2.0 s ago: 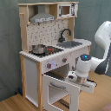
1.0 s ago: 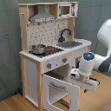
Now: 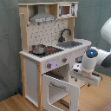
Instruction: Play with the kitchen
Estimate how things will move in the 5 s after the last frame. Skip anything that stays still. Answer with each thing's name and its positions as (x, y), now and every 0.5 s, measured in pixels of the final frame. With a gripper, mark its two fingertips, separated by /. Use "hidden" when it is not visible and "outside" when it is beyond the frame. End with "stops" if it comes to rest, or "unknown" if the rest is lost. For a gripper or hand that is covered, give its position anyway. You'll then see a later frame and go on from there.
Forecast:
gripper: (76, 81)/(87, 86) (78, 77)/(88, 82) (79, 74)/(89, 78) (79, 69)/(90, 74) (77, 65)/(87, 70) (75, 59)/(84, 65) (71, 51)/(80, 58) (67, 46)/(75, 53) (63, 42)/(71, 48) (59, 40)/(66, 45) (55, 39)/(62, 45)

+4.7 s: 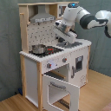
small steel pot: (39, 49) (39, 49) (39, 49) (39, 49) (39, 49) (39, 49) (39, 49) (39, 49) (38, 49) (40, 44) (42, 41)
gripper: (57, 39)/(65, 45) (54, 39)/(61, 45) (51, 40)/(58, 45) (49, 42)/(57, 46) (47, 42)/(55, 46) (44, 43)/(53, 47) (42, 44)/(51, 47) (40, 45)/(49, 48) (38, 51)/(47, 53) (45, 49)/(45, 49) (49, 43)/(49, 43)

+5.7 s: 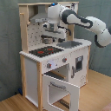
small steel pot: (47, 39) (50, 39) (54, 37) (58, 35) (62, 34) (64, 34) (67, 35) (68, 35) (70, 35) (72, 35) (74, 35)
gripper: (54, 42)/(54, 42) (57, 41)/(57, 41) (61, 39)/(61, 39) (65, 37)/(65, 37) (69, 36)/(69, 36) (71, 36)/(71, 36) (72, 36)/(72, 36) (74, 36)/(74, 36) (76, 36)/(76, 36) (78, 37)/(78, 37) (79, 38)/(79, 38)

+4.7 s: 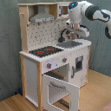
small steel pot: (72, 35) (74, 36) (76, 36) (77, 36) (77, 35) (74, 35) (71, 37) (68, 38) (68, 40) (67, 42) (68, 43)
gripper: (78, 37)/(78, 37) (80, 38)/(80, 38) (81, 38)/(81, 38) (83, 39)/(83, 39) (82, 38)/(82, 38) (79, 38)/(79, 38) (75, 40)/(75, 40) (72, 41)/(72, 41) (71, 43)/(71, 43) (71, 45)/(71, 45) (70, 47)/(70, 47)

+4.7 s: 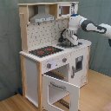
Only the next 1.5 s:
small steel pot: (67, 43) (68, 44) (68, 44) (69, 45)
gripper: (70, 46)/(70, 46) (69, 46)/(71, 48) (69, 41)/(72, 45) (73, 37)/(76, 41)

